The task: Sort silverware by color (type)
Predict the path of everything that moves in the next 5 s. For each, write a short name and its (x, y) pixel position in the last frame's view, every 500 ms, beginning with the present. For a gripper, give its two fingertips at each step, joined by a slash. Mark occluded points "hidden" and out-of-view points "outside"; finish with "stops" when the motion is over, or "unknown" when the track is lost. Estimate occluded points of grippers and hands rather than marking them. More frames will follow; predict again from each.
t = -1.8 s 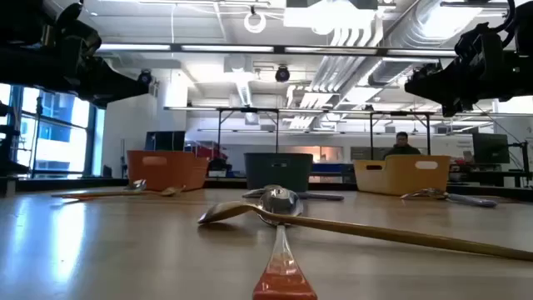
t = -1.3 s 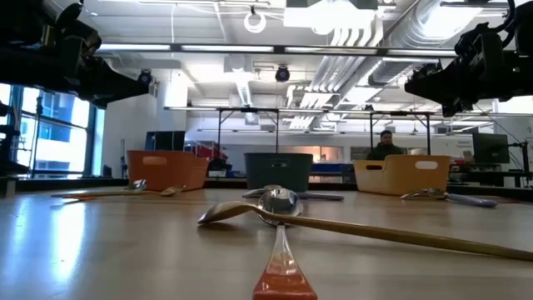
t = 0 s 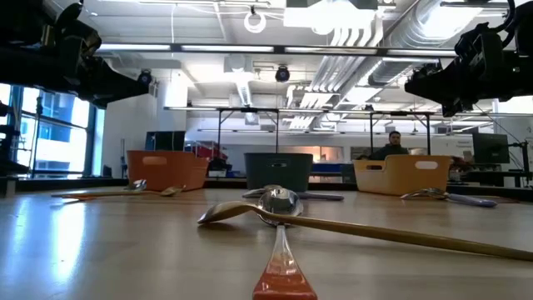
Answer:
gray-handled spoon: (292, 194) (292, 194) (292, 194) (292, 194) (292, 194) (292, 194) (292, 194) (293, 190) (312, 138) (357, 90) (398, 140)
robot's left gripper: (148, 91)/(148, 91) (149, 90)/(149, 89) (149, 85)/(149, 84) (150, 77)/(150, 77) (150, 76)/(150, 76) (149, 81)/(149, 81) (148, 82)/(148, 82) (149, 64)/(149, 64) stops
robot's right gripper: (406, 90)/(406, 90) (406, 72)/(406, 72) (405, 49)/(405, 49) (360, 70)/(360, 71) (313, 99)/(315, 108) (293, 161)/(297, 163) (294, 197)/(298, 196) (298, 200)/(299, 200) (304, 145)/(304, 145) (373, 77)/(374, 77) (396, 142)/(398, 143)

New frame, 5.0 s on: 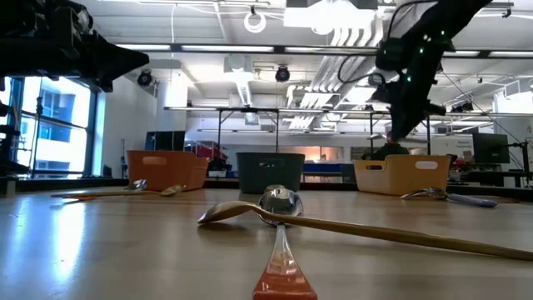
gray-handled spoon: (398, 140) (398, 169) hidden hidden hidden hidden hidden hidden hidden hidden hidden
gold spoon: (122, 193) (122, 193) (122, 193) (122, 193) (122, 193) (122, 193) (122, 193) (122, 193) (140, 161) (158, 129) hidden
robot's left gripper: (149, 60)/(149, 60) (149, 74)/(149, 74) (149, 78)/(149, 78) (149, 76)/(149, 76) (158, 94)/(158, 94) (158, 147)/(159, 145) (149, 184)/(149, 186) (147, 198)/(146, 200) (153, 186)/(153, 186) (181, 115)/(181, 115) (184, 142)/(184, 142)
robot's right gripper: (396, 142)/(398, 143) (393, 171)/(395, 172) (400, 186)/(403, 186) (382, 154)/(387, 154) (347, 101)/(348, 101) (341, 61)/(341, 61) (340, 59)/(340, 59) (340, 58)/(340, 58) (340, 60)/(340, 60) stops

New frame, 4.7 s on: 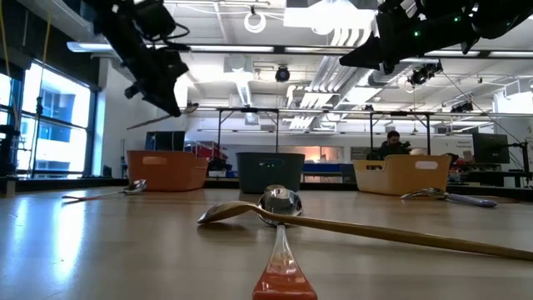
robot's left gripper: (180, 117)/(180, 117) (180, 155)/(180, 155) (178, 173)/(178, 173) (177, 176)/(180, 175) (190, 135)/(192, 135) (191, 110)/(191, 110) (173, 89)/(173, 89) (161, 60)/(160, 60) (168, 93)/(168, 93) (170, 115)/(170, 115) (171, 113)/(171, 113)
robot's right gripper: (340, 63)/(340, 63) (340, 63)/(340, 63) (340, 63)/(340, 63) (340, 63)/(340, 63) (342, 70)/(342, 70) (337, 53)/(337, 53) (347, 54)/(346, 58) (416, 144)/(418, 143) (422, 177)/(425, 177) (429, 198)/(426, 194) (432, 205)/(430, 202)

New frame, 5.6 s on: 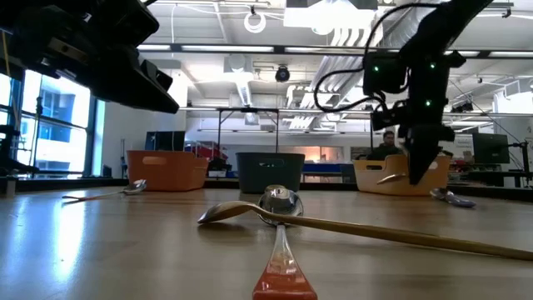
red-handled spoon: (430, 182) (354, 117) (291, 125) (275, 151) (278, 168) hidden hidden hidden hidden hidden hidden
robot's left gripper: (175, 109)/(175, 109) (212, 101)/(212, 101) (211, 115)/(211, 115) (202, 115)/(202, 115) (201, 117)/(201, 117) (201, 117)/(201, 117) (201, 117)/(201, 117) (203, 115)/(203, 115) (215, 118)/(215, 118) (219, 111)/(219, 111) (219, 103)/(219, 103)
robot's right gripper: (413, 183)/(413, 183) (337, 113)/(338, 113) (263, 120)/(264, 120) (265, 156)/(265, 156) (268, 161)/(268, 161) (268, 169)/(269, 169) (266, 173)/(270, 174) (275, 131)/(275, 131) (300, 113)/(300, 113) (329, 86)/(329, 86) (335, 84)/(335, 84)

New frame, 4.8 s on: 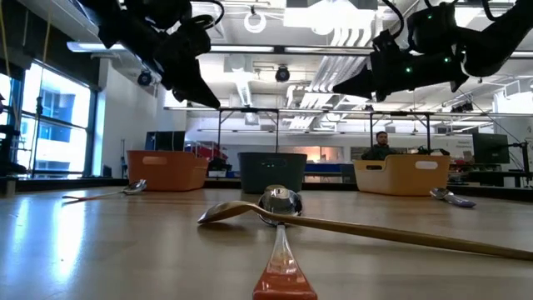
red-handled spoon: hidden hidden hidden hidden hidden hidden hidden hidden hidden (120, 133) (182, 136)
robot's left gripper: (219, 106)/(219, 106) (215, 103)/(215, 103) (215, 108)/(215, 108) (158, 119)/(157, 119) (109, 66)/(107, 65) outside outside outside outside (161, 133)/(160, 133) (274, 99)/(274, 99)
robot's right gripper: (333, 90)/(333, 90) (337, 82)/(337, 82) (331, 72)/(331, 72) (325, 58)/(325, 58) (325, 50)/(325, 50) (326, 43)/(326, 43) (327, 31)/(327, 31) (326, 34)/(326, 34) stops

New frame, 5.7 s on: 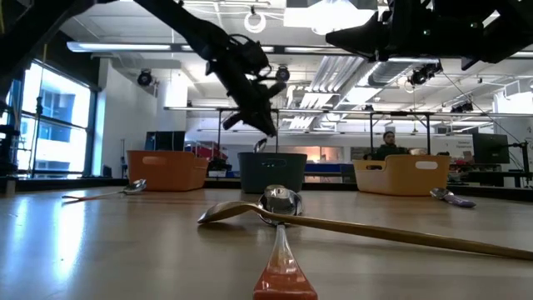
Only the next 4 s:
red-handled spoon: (267, 139) (270, 149) (272, 158) (274, 164) hidden hidden hidden hidden hidden
robot's left gripper: (273, 137)/(273, 137) (270, 162)/(271, 162) (269, 169)/(269, 169) (267, 170)/(270, 169) (257, 145)/(261, 144) (225, 157)/(226, 157) (240, 156)/(240, 156) (252, 126)/(252, 126) (237, 107)/(237, 107)
robot's right gripper: (326, 39)/(326, 39) (326, 40)/(326, 40) (326, 40)/(326, 40) (326, 40)/(326, 40) (326, 40)/(326, 40) (326, 41)/(326, 41) (326, 41)/(326, 41) (323, 63)/(323, 63) (334, 73)/(333, 76)

